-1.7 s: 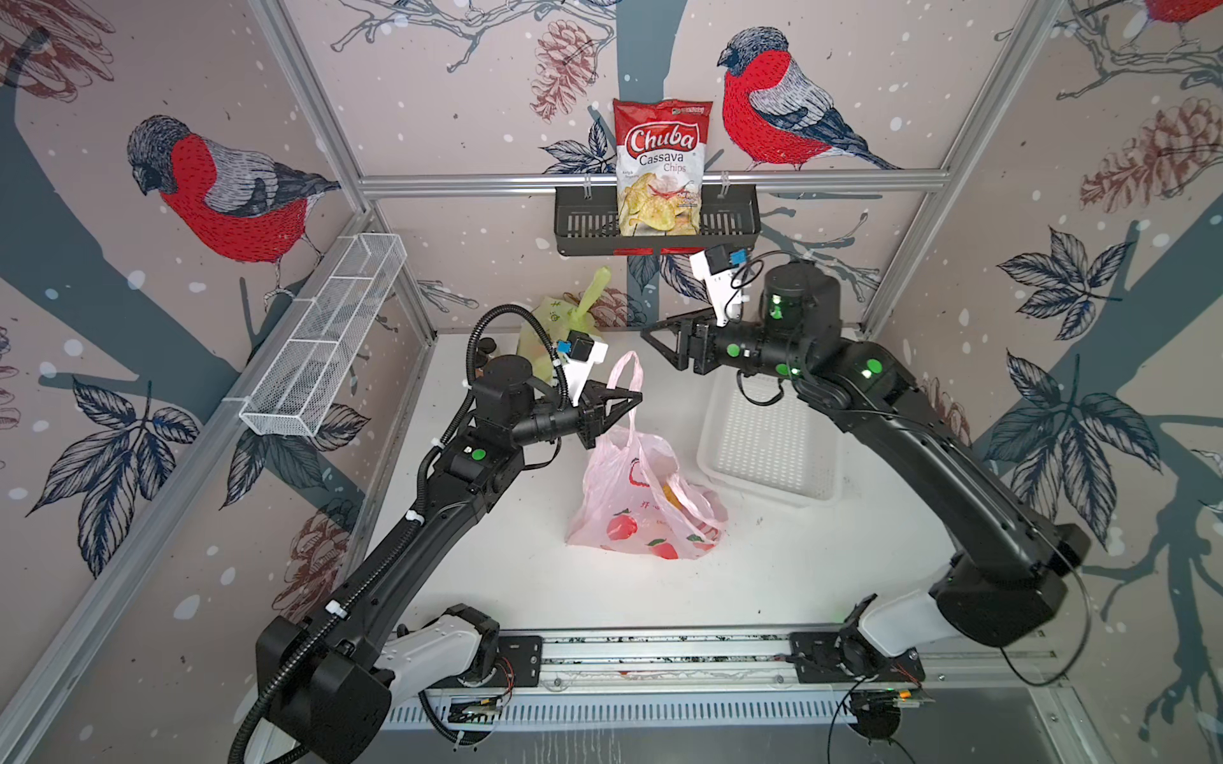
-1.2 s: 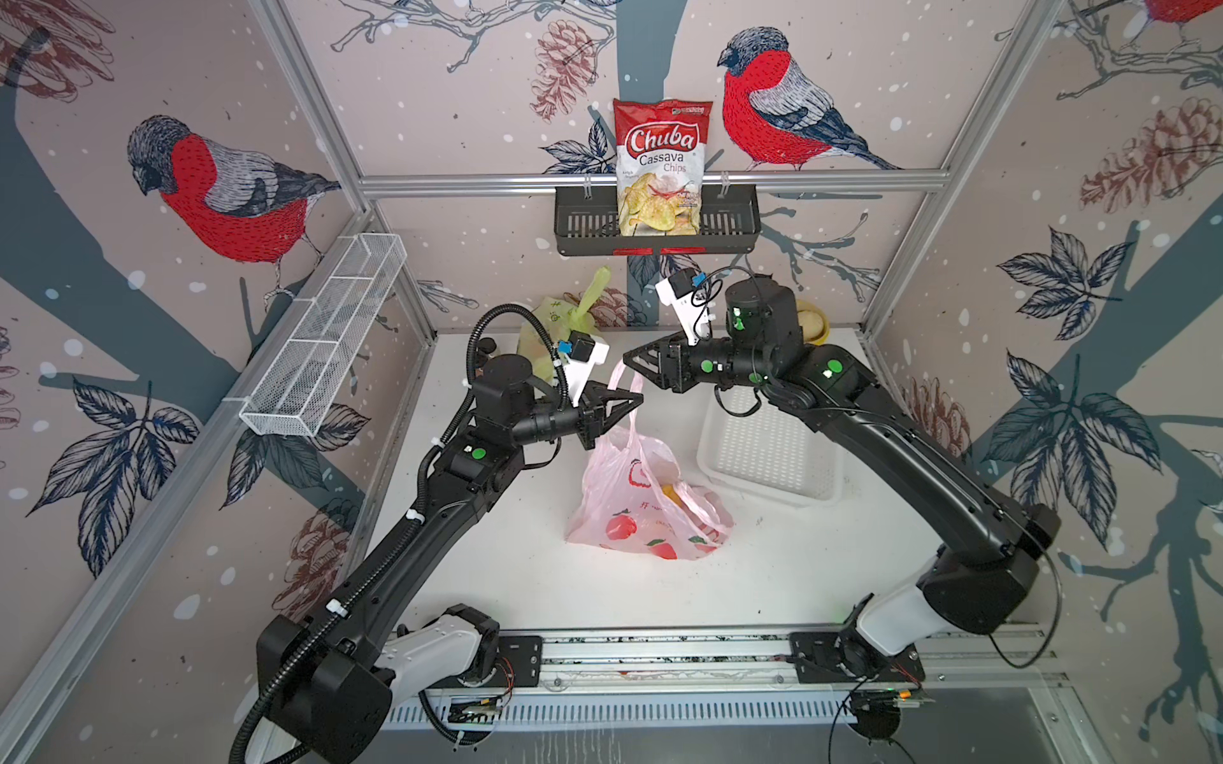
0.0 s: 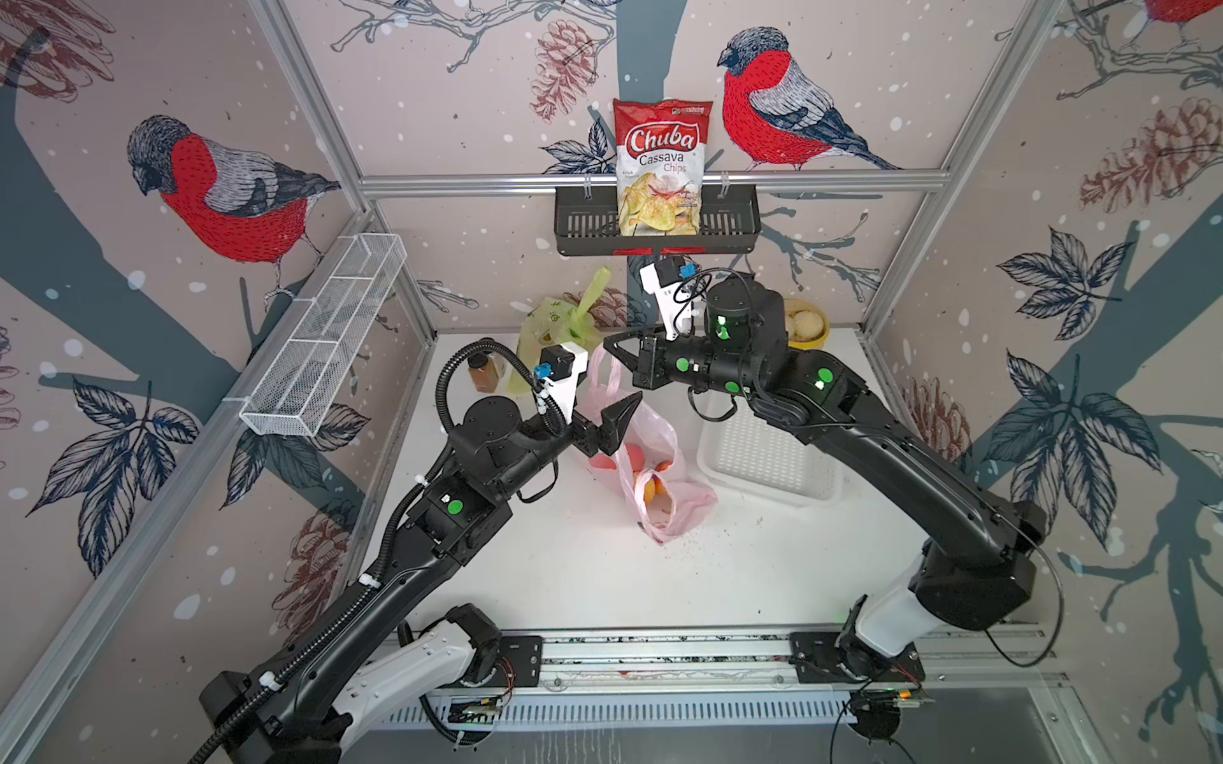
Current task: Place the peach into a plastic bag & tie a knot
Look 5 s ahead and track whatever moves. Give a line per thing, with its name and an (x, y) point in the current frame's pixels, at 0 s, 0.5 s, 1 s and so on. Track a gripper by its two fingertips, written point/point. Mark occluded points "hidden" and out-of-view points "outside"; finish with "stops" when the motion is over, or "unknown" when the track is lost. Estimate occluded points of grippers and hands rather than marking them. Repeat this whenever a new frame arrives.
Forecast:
pink plastic bag: (644, 458) (637, 455) (639, 456) (636, 452) (636, 451) (636, 453) (641, 478) (647, 499) (644, 487) stops
robot's left gripper: (596, 364)/(640, 394) (600, 374)/(612, 380) (612, 383)/(614, 384) (607, 369)/(609, 370) (609, 369)/(610, 370) (610, 371)/(611, 371) (617, 375)/(618, 376) (633, 403)/(635, 404) (647, 409)/(648, 410) (649, 407)/(650, 409) (635, 398)/(650, 414)
robot's right gripper: (605, 343)/(606, 343) (607, 343)/(607, 342) (622, 342)/(625, 342) (673, 419)/(703, 376) (638, 457)/(659, 401) (604, 459)/(627, 405) (634, 406)/(635, 405) (627, 390)/(628, 389) (627, 380)/(627, 379) (625, 388)/(625, 388) (628, 395)/(629, 395)

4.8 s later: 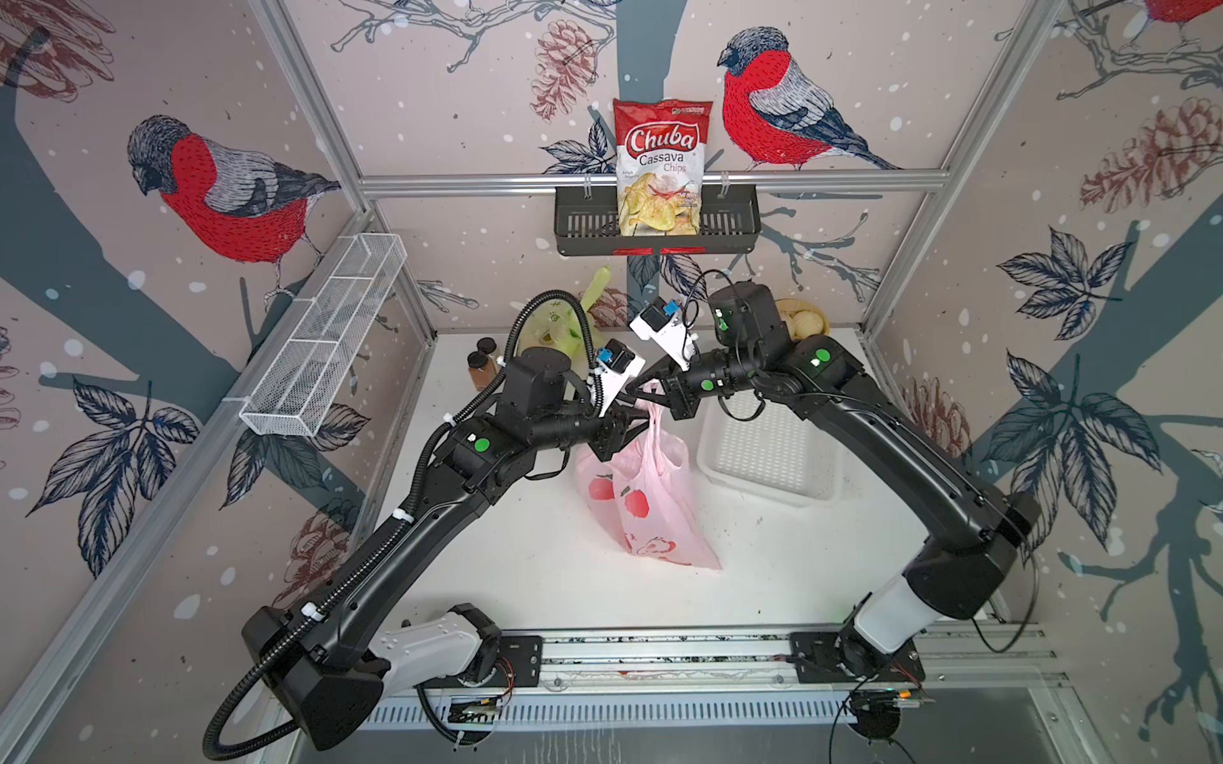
pink plastic bag: (646, 489) (646, 489) (646, 489) (647, 489) (650, 481) (644, 474) (637, 467) (606, 464) stops
robot's left gripper: (645, 405)/(656, 418) (635, 396)/(651, 417) (644, 405)/(653, 420) (646, 416)/(646, 417) (647, 411)/(648, 412) (648, 410)/(648, 411) (645, 410)/(645, 410) (605, 400)/(606, 400) (598, 405)/(599, 405) (592, 403)/(593, 403) (590, 397)/(591, 397)
robot's right gripper: (627, 392)/(627, 391) (627, 396)/(627, 395) (620, 393)/(621, 392) (608, 397)/(609, 397) (644, 379)/(661, 358) (648, 362)/(665, 352) (632, 348)/(632, 347) (597, 344)/(598, 343) (616, 368)/(616, 368) (618, 354)/(618, 354) (614, 369)/(615, 369)

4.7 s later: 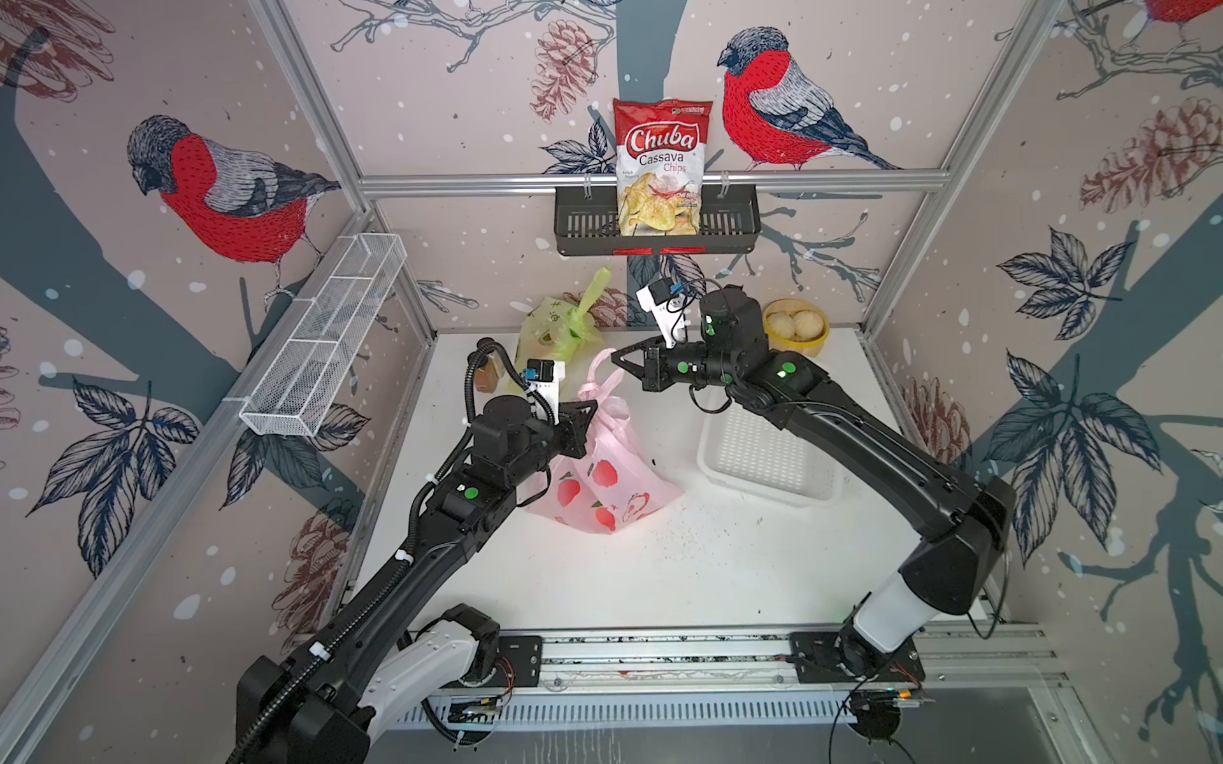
robot's left gripper: (594, 404)/(595, 404) (590, 397)/(590, 397) (591, 402)/(592, 402) (590, 409)/(591, 409) (593, 409)/(594, 409) (588, 409)/(603, 413) (592, 409)/(604, 412) (580, 408)/(604, 414) (544, 403)/(583, 412) (551, 396)/(593, 403) (579, 407)/(604, 411)
robot's right gripper: (612, 358)/(613, 357) (613, 388)/(613, 387) (583, 437)/(584, 436) (594, 436)/(595, 436) stops

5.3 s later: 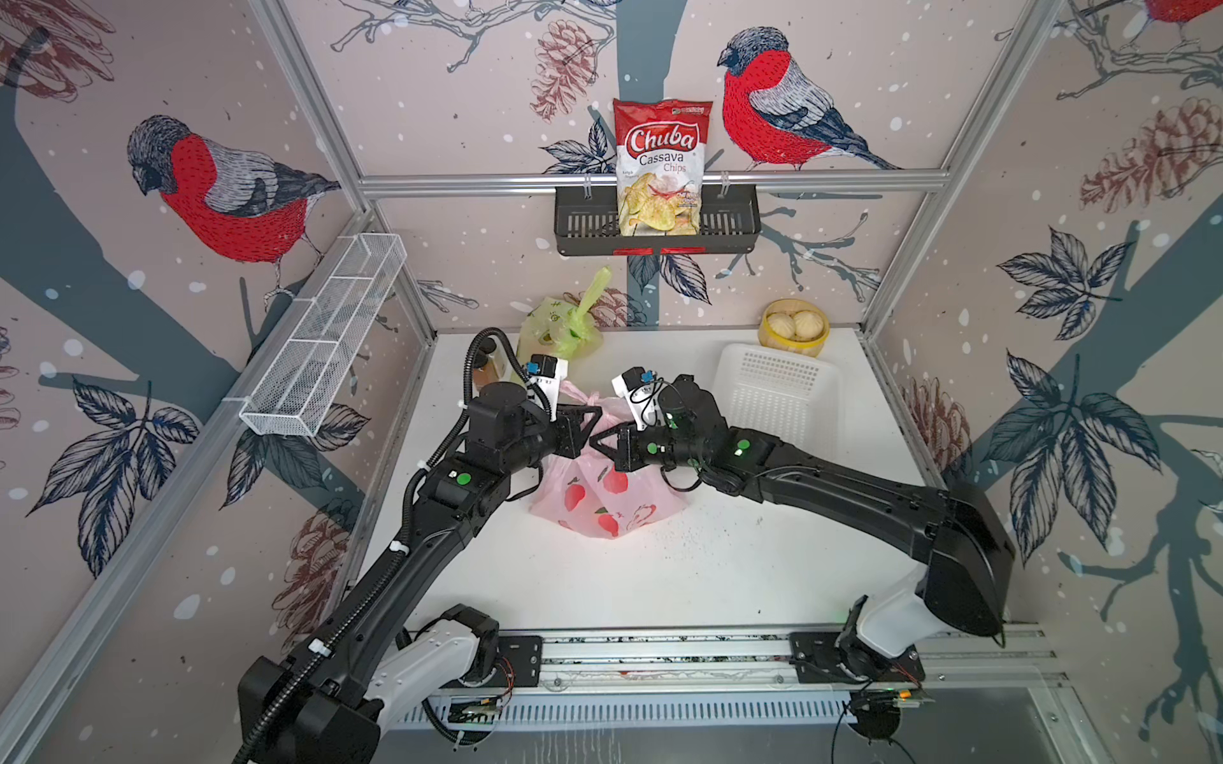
pink plastic bag: (604, 472) (609, 473) (615, 472) (619, 472) (625, 467) (628, 463) (630, 462) stops
robot's left gripper: (590, 409)/(601, 411) (601, 410)/(601, 410) (616, 408)/(616, 408) (619, 408)/(620, 409) (611, 404)/(624, 412) (580, 411)/(611, 423) (600, 417)/(607, 420) (612, 425)/(613, 425) (603, 419)/(611, 423) (569, 417)/(603, 433) (587, 420)/(621, 444)
robot's right gripper: (590, 442)/(591, 442) (599, 433)/(616, 425) (624, 416)/(644, 395) (604, 442)/(616, 424) (615, 428)/(617, 426) (622, 423)/(622, 422) (621, 428)/(621, 428) stops

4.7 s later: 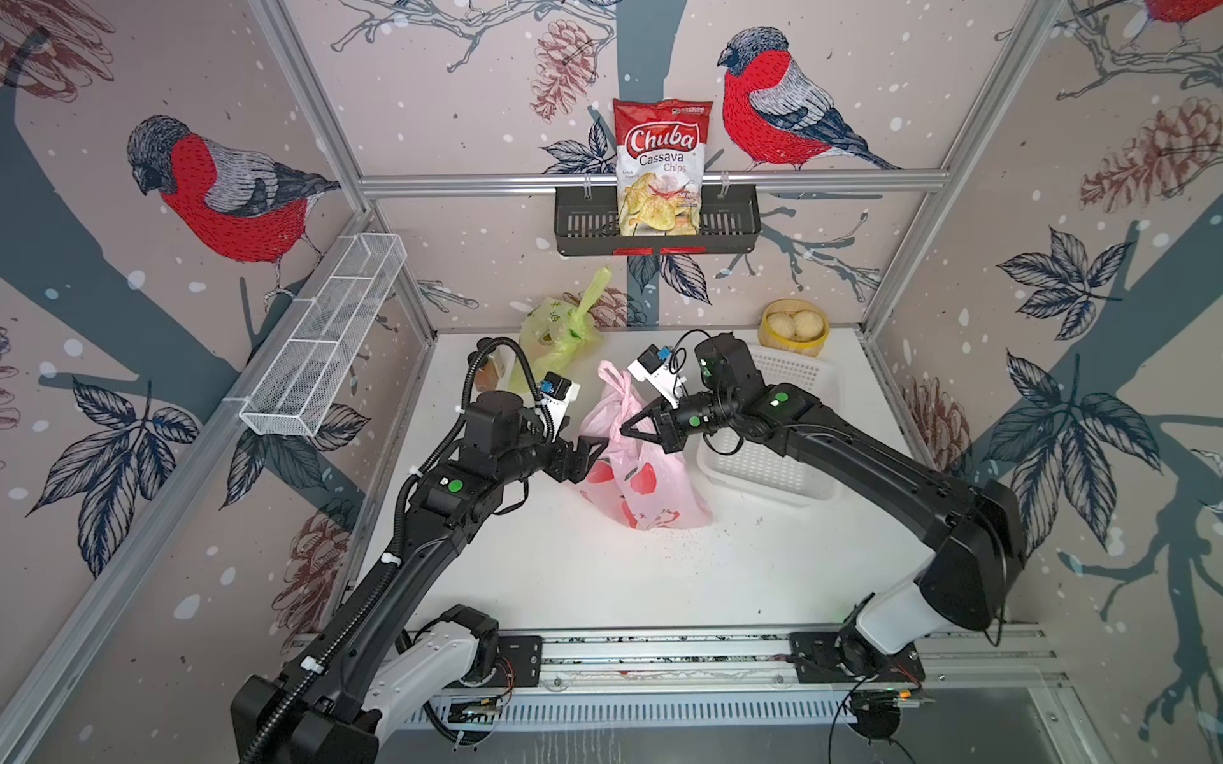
robot's left gripper: (572, 420)/(606, 441) (594, 422)/(617, 437) (599, 430)/(599, 430) (603, 435)/(603, 436) (560, 399)/(604, 420) (586, 374)/(620, 392) (610, 396)/(628, 409) (623, 405)/(628, 409) stops
robot's right gripper: (621, 431)/(621, 430) (619, 435)/(620, 434) (628, 434)/(629, 432) (634, 428)/(634, 427) (628, 431)/(628, 430) (623, 435)/(624, 435) (623, 435)/(623, 435) (621, 435)/(622, 435) (642, 439)/(661, 417) (617, 426)/(637, 398) (599, 437)/(617, 412)

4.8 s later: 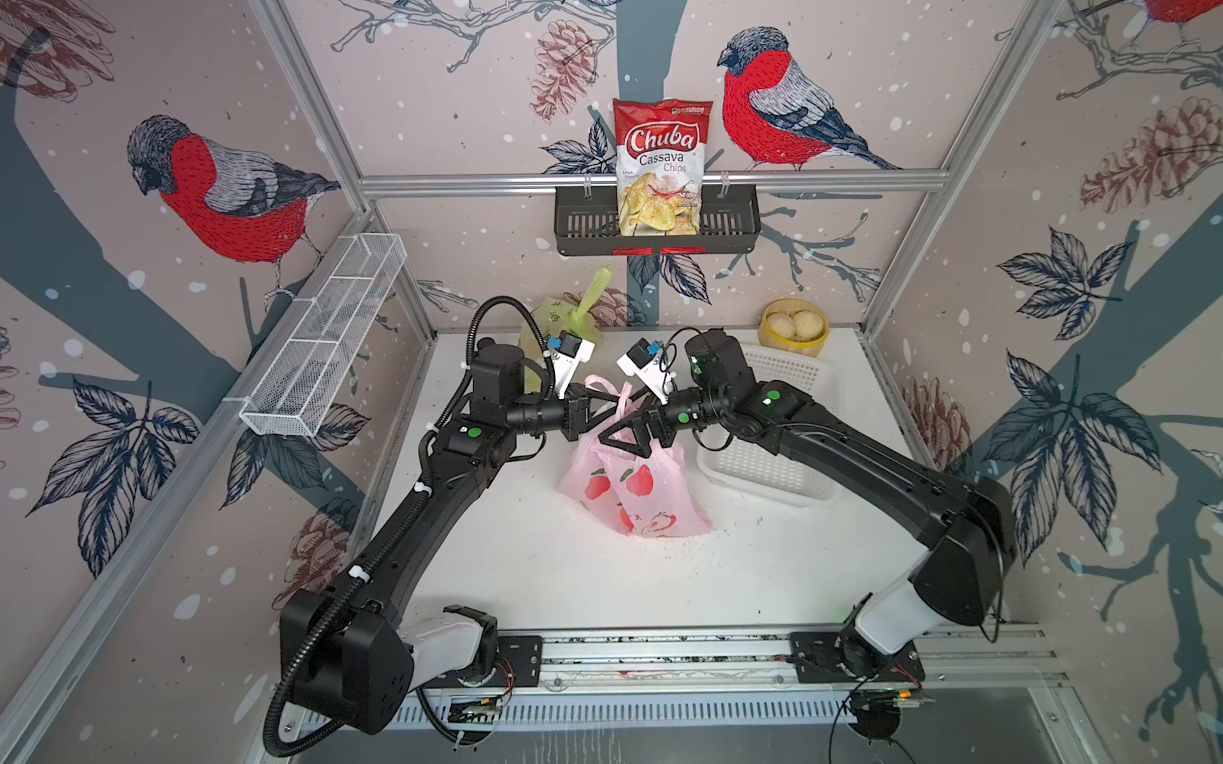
robot's left gripper: (624, 403)/(624, 403) (623, 403)/(624, 403) (608, 409)/(626, 423) (621, 428)/(629, 432) (621, 423)/(622, 424) (632, 437)/(633, 437) (650, 442)/(651, 443) (657, 453)/(659, 455) (605, 420)/(629, 444) (617, 408)/(635, 422) (647, 433)/(648, 433)
robot's right gripper: (600, 439)/(619, 410) (608, 427)/(617, 417) (624, 418)/(627, 414) (630, 417)/(632, 414) (644, 415)/(649, 410) (650, 399)/(651, 399) (636, 392)/(637, 391) (631, 387)/(631, 387) (635, 386)/(635, 386) (634, 393)/(634, 393) (629, 395)/(629, 395)

